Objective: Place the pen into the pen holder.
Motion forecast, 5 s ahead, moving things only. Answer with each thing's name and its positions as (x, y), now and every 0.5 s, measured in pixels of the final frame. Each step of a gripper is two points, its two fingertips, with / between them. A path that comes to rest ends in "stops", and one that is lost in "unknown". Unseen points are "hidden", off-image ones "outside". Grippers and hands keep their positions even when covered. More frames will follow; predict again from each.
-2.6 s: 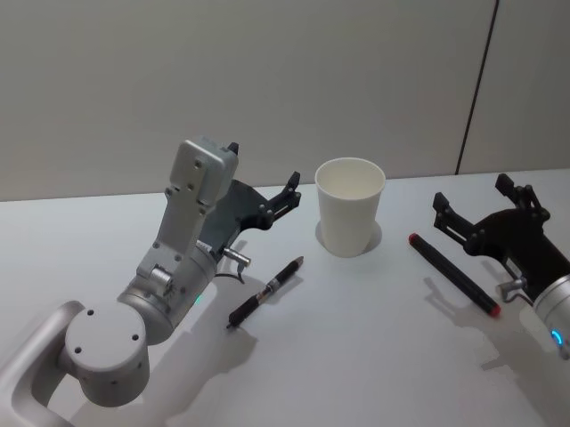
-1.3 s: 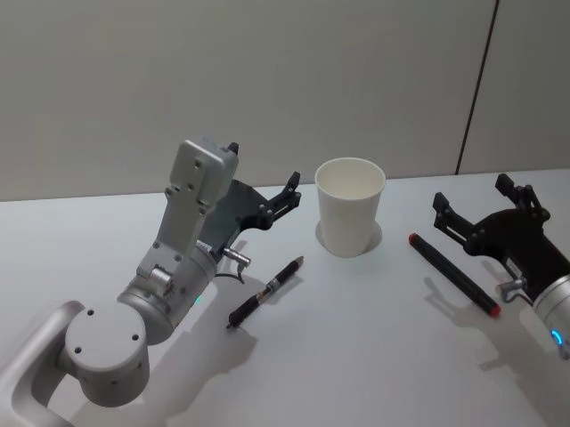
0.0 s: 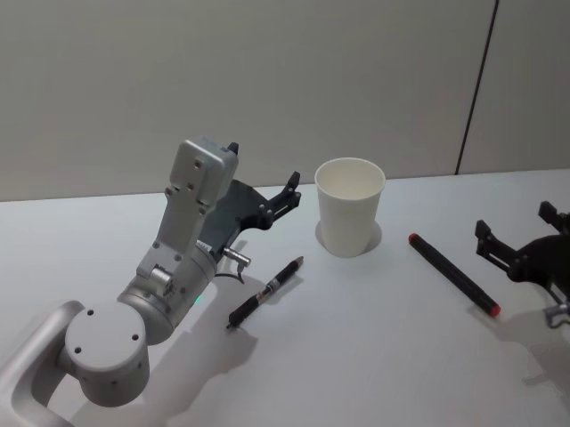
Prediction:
black marker with red ends: (454, 275) (454, 275) (454, 275) (454, 275) (454, 275) (454, 275) (454, 275) (457, 273) (459, 264) (460, 252) (458, 227)
robot's right gripper: (481, 226)/(543, 207) (484, 234)/(544, 215) (453, 241)/(508, 223) (431, 258)/(483, 239) (424, 273)/(475, 255) (425, 275)/(468, 259) (428, 275)/(464, 261) (440, 266)/(471, 259) (456, 261)/(466, 259) (455, 253)/(466, 251) (450, 218)/(461, 215)

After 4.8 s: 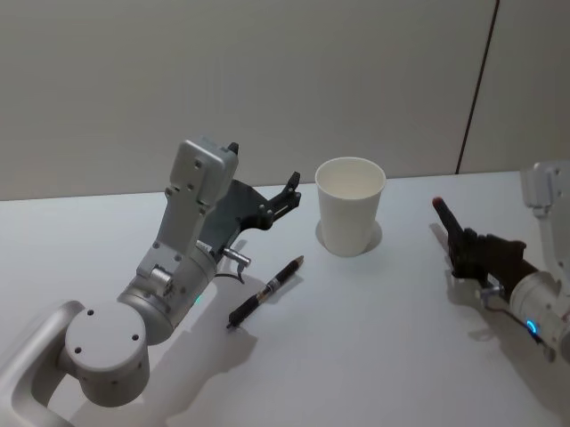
black marker with red ends: (460, 245) (454, 200) (432, 142) (387, 86) (371, 97) (355, 108) (338, 119) (333, 125) (333, 154) (332, 182) (332, 193)
robot's right gripper: (453, 235)/(463, 232) (444, 188)/(455, 185) (421, 133)/(432, 129) (376, 78)/(387, 72) (338, 77)/(348, 70) (330, 94)/(339, 88) (329, 114)/(338, 108) (321, 119)/(330, 113) (308, 124)/(331, 108) (298, 129)/(343, 98) (341, 99)/(394, 72)

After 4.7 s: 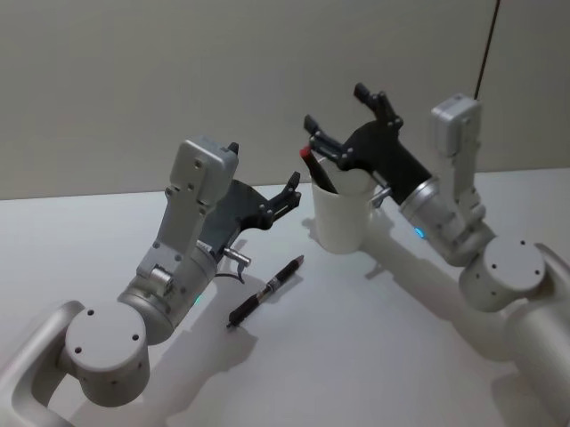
robot's left gripper: (236, 150)/(293, 179) (236, 150)/(293, 179) (236, 150)/(293, 179) (236, 150)/(293, 179) (236, 150)/(293, 179) (236, 150)/(293, 179) (239, 152)/(296, 180) (232, 169)/(288, 199) (224, 200)/(276, 233) (238, 228)/(287, 262) (242, 241)/(290, 274)
robot's right gripper: (309, 117)/(359, 86) (370, 98)/(426, 75) (386, 108)/(443, 86) (410, 137)/(467, 117) (428, 170)/(487, 151) (438, 196)/(498, 177) stops

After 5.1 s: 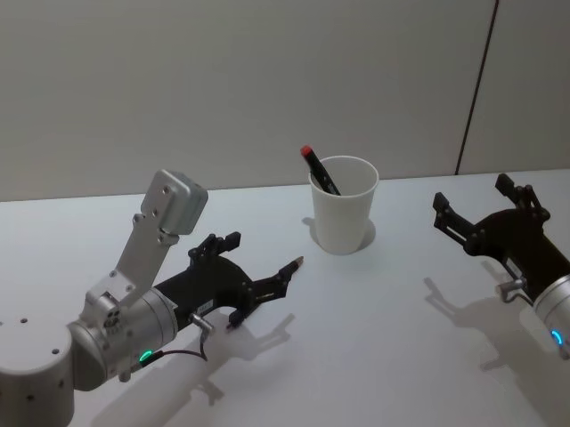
black ballpoint pen with silver tip: (265, 293) (265, 293) (265, 293) (265, 293) (265, 293) (265, 293) (265, 293) (265, 293) (265, 293) (268, 294) (261, 275)
robot's left gripper: (239, 241)/(288, 274) (229, 257)/(278, 290) (230, 273)/(278, 306) (233, 282)/(281, 314) (234, 282)/(282, 313) (236, 285)/(283, 314) (238, 287)/(284, 317) (238, 289)/(284, 318) (247, 294)/(275, 312) (253, 300)/(266, 308) (254, 300)/(262, 306)

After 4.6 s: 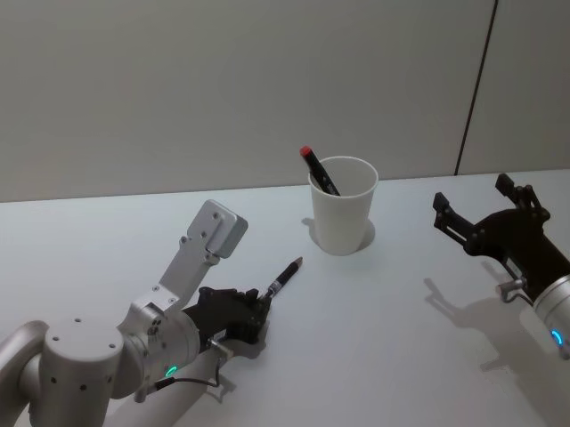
black ballpoint pen with silver tip: (268, 294) (260, 270) (251, 246) (240, 191) (228, 136) (260, 120) (314, 137) (351, 154) (364, 158) (368, 158) (369, 158)
robot's left gripper: (254, 301)/(264, 307) (252, 297)/(260, 302) (241, 257)/(251, 261) (216, 200)/(226, 203) (213, 150)/(223, 153) (247, 133)/(257, 136) (302, 153)/(310, 158) (339, 172)/(347, 178) (349, 173)/(357, 179) stops
robot's right gripper: (438, 197)/(499, 178) (438, 197)/(499, 178) (438, 197)/(499, 178) (438, 197)/(499, 178) (438, 197)/(499, 178) (438, 197)/(499, 178) (438, 197)/(499, 178) (438, 197)/(499, 178) (436, 197)/(495, 178) (434, 188)/(488, 173) (437, 162)/(483, 157)

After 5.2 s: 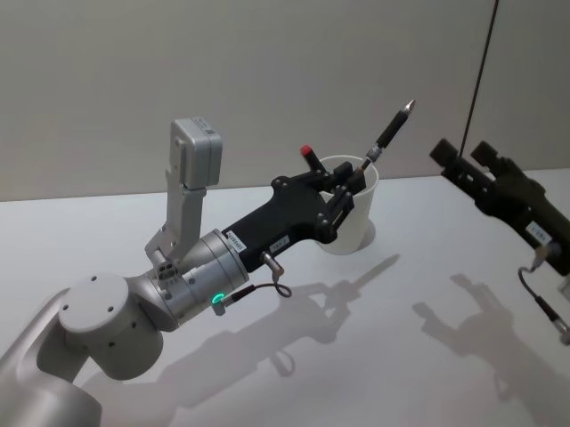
black ballpoint pen with silver tip: (369, 158) (369, 158) (369, 158) (369, 158) (369, 158) (369, 158) (370, 159) (371, 159) (376, 152) (382, 143) (395, 126)
robot's left gripper: (352, 174)/(361, 180) (353, 173)/(361, 180) (353, 174)/(361, 180) (353, 173)/(361, 180) (353, 173)/(361, 180) (353, 173)/(361, 180) (353, 173)/(361, 180) (352, 172)/(362, 180) (344, 163)/(376, 187) (336, 159)/(383, 194) (336, 159)/(383, 194)
robot's right gripper: (439, 147)/(480, 147) (430, 103)/(457, 120) (396, 98)/(421, 121) (372, 111)/(398, 133) (361, 115)/(388, 136) (361, 117)/(380, 132) (369, 124)/(375, 129) (370, 126)/(374, 129) (370, 126)/(374, 129) (377, 115)/(382, 118) (394, 91)/(399, 92)

